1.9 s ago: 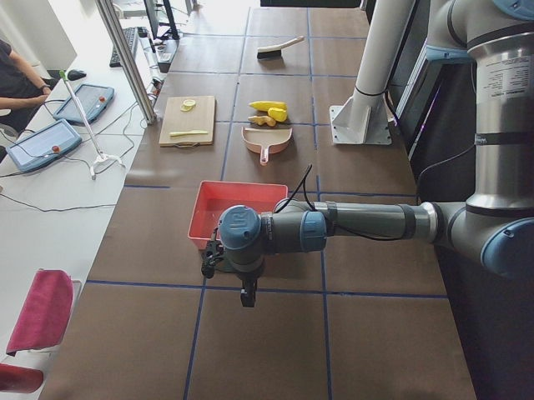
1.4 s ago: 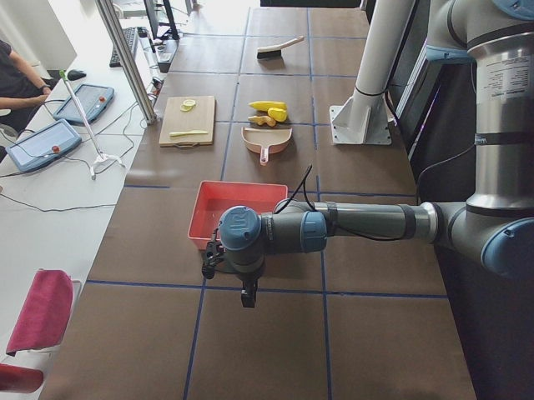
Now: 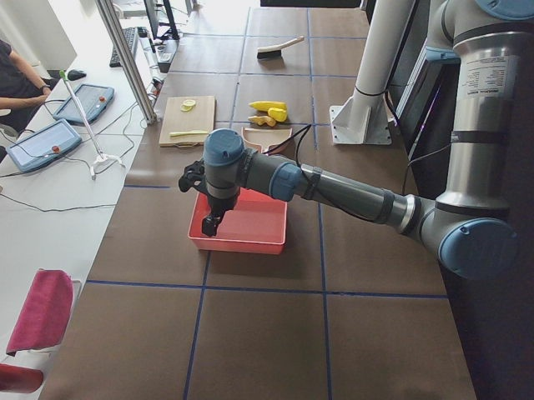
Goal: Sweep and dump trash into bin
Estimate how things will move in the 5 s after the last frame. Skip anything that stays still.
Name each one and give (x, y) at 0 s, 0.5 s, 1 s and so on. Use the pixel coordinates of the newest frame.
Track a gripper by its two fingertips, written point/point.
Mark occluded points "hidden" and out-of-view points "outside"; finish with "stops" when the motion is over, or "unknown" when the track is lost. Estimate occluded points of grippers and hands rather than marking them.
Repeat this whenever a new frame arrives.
robot's left gripper: (214, 234)/(230, 210) (212, 192)/(233, 176) (217, 157)/(239, 145) (224, 153)/(246, 141) (227, 152)/(249, 140) (229, 151)/(250, 140) (229, 151)/(250, 140) (229, 151)/(251, 140) (232, 148)/(254, 137) (242, 136)/(264, 130) (260, 137)/(282, 133)
robot's right gripper: outside (272, 3)/outside (273, 7)/(274, 1) (280, 22)/(281, 16) (287, 37)/(287, 29) (290, 44)/(290, 36) (291, 47)/(290, 40) (290, 46)/(290, 44) (290, 45)/(289, 43) (289, 45)/(288, 43) (284, 48)/(284, 46)

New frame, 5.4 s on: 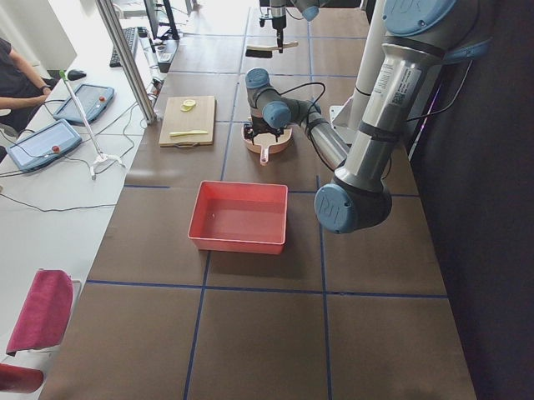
hand brush with black bristles: (268, 50) (268, 52) (268, 53) (269, 54) (269, 54) (270, 54) (270, 56) (274, 64) (277, 72) (280, 76) (282, 79)
robot's left gripper: (255, 144)/(276, 141) (253, 151)/(274, 149) (257, 153)/(278, 151) (258, 155)/(278, 154) (258, 158)/(277, 157) (260, 162)/(268, 162) (260, 161)/(267, 161) (261, 160)/(268, 160) stops
robot's right gripper: (282, 51)/(282, 49) (282, 55)/(282, 53) (282, 55)/(282, 54) (282, 55)/(283, 53) (282, 55)/(283, 53) (283, 54)/(283, 52) (283, 55)/(284, 53) (285, 62)/(285, 60) (292, 73)/(292, 71) (294, 77)/(295, 74) (296, 78)/(296, 76)

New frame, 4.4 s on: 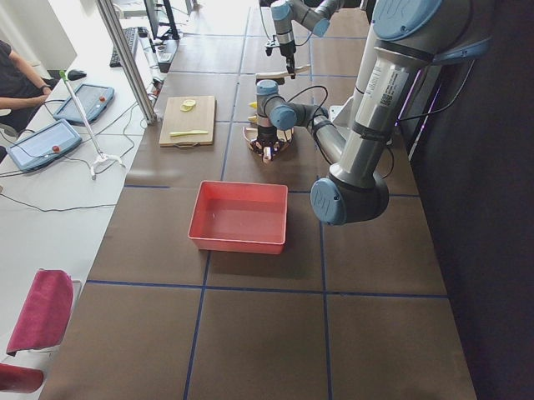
hand brush with black bristles: (279, 76) (282, 79) (283, 87) (284, 95) hidden hidden hidden hidden (275, 107) (273, 103) (271, 92)
beige dustpan: (268, 141) (266, 139) (266, 138) (266, 138) (267, 138) (269, 137) (270, 136) (270, 135) (270, 134) (270, 132) (269, 129)
yellow corn cob: (268, 106) (268, 106) (268, 106) (267, 107) (267, 113) (268, 121) (268, 127) (267, 126) (266, 125) (266, 122) (265, 118)
tan ginger root: (262, 121) (262, 121) (262, 121) (262, 121) (263, 125) (264, 132) (265, 137) (265, 136) (265, 135) (264, 133) (263, 129)
robot's right gripper: (294, 77)/(294, 74) (296, 78)/(296, 75) (303, 84)/(303, 81) (300, 98)/(300, 94) (298, 105)/(298, 101) (299, 111)/(299, 108) (299, 119)/(299, 115) (298, 117)/(297, 114) (295, 111)/(294, 108) (293, 107)/(292, 104) (291, 95)/(290, 92)

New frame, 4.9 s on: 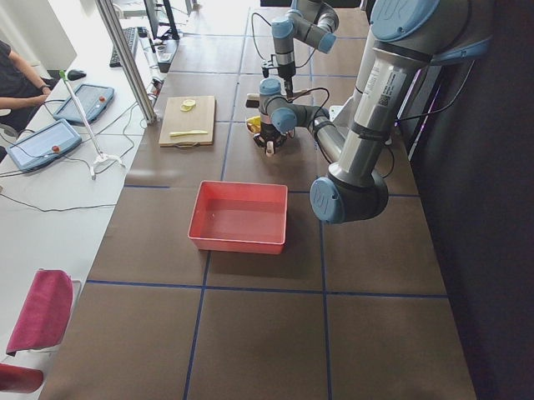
hand brush with black bristles: (272, 99) (268, 74) (264, 50) (262, 42) (260, 34) (259, 26) (259, 25) (264, 27) (269, 31) stops
beige dustpan: (270, 131) (267, 124) (265, 118) (258, 132) (250, 147) (243, 161) (234, 194) (228, 215) (225, 226) (230, 223) (235, 219)
yellow corn cob: (265, 120) (263, 111) (261, 104) (253, 117) (244, 129) (236, 142) (227, 176) (221, 198) (222, 209) (232, 203) (242, 197)
yellow oval potato: hidden hidden hidden hidden hidden hidden hidden hidden (245, 227) (255, 220) (264, 214)
tan ginger root: (264, 131) (262, 123) (259, 117) (252, 130) (244, 143) (237, 157) (227, 194) (221, 216) (221, 226) (230, 222) (239, 218)
robot's left gripper: (267, 152)/(274, 152) (270, 148)/(277, 147) (266, 138)/(273, 137) (261, 135)/(268, 133) (261, 152)/(270, 150) (254, 189)/(264, 187) (248, 229)/(258, 226) (246, 251)/(257, 249) (238, 264)/(249, 263) (236, 260)/(246, 260) (239, 245)/(250, 246)
robot's right gripper: (291, 101)/(290, 98) (287, 75)/(287, 72) (278, 53)/(278, 50) (275, 41)/(275, 38) (276, 34)/(275, 31) (274, 26)/(273, 23) (274, 24)/(273, 21) (278, 24)/(277, 21) (285, 30)/(284, 28) stops

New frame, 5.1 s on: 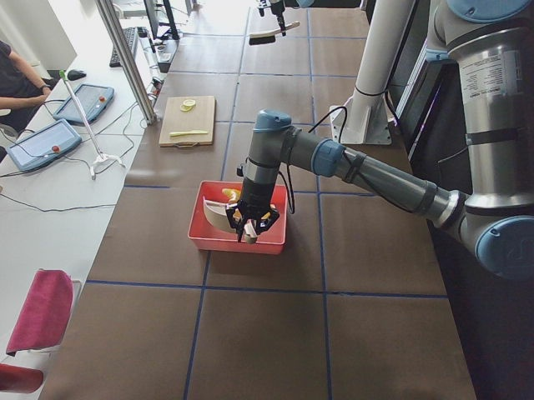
hand brush with black bristles: (270, 35) (274, 40) (277, 45) (279, 48) stops
beige dustpan: (236, 218) (235, 217) (234, 216) (233, 215) (233, 216) (233, 217) (238, 210) (243, 196) (247, 166) (256, 140) (263, 136)
tan ginger root: (241, 217) (242, 221) (243, 225) stops
robot's left gripper: (240, 241)/(251, 242) (239, 238)/(250, 239) (237, 235)/(248, 237) (237, 236)/(248, 237) (237, 236)/(248, 237) (234, 236)/(245, 238) (236, 221)/(248, 224) (241, 210)/(252, 212) (248, 185)/(259, 186) (254, 159)/(264, 159) (269, 149)/(278, 149)
robot's right gripper: (286, 33)/(285, 30) (282, 40)/(282, 38) (289, 46)/(289, 44) (294, 48)/(294, 46) (294, 49)/(294, 46) (292, 48)/(292, 41) (285, 40)/(285, 33) (274, 24)/(277, 19) (268, 14)/(272, 8) (269, 5)/outside outside

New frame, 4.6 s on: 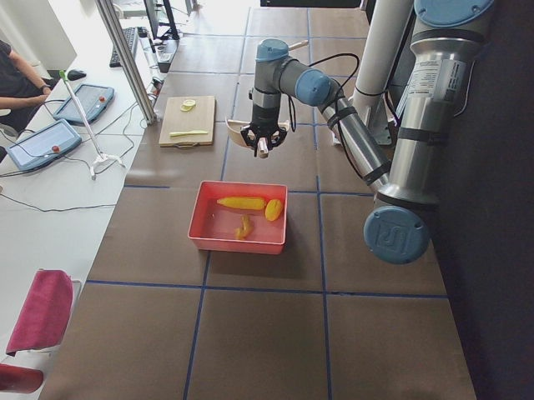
beige dustpan: (258, 136) (264, 137) (271, 137) (272, 138) (270, 138) stops
robot's left gripper: (257, 156)/(266, 156) (273, 148)/(281, 148) (271, 152)/(278, 152) (266, 156)/(274, 156) (262, 158)/(270, 158) (260, 156)/(268, 156) (258, 155)/(268, 156) (246, 154)/(267, 157) (240, 150)/(261, 152) (223, 154)/(246, 153) (225, 168)/(244, 158)

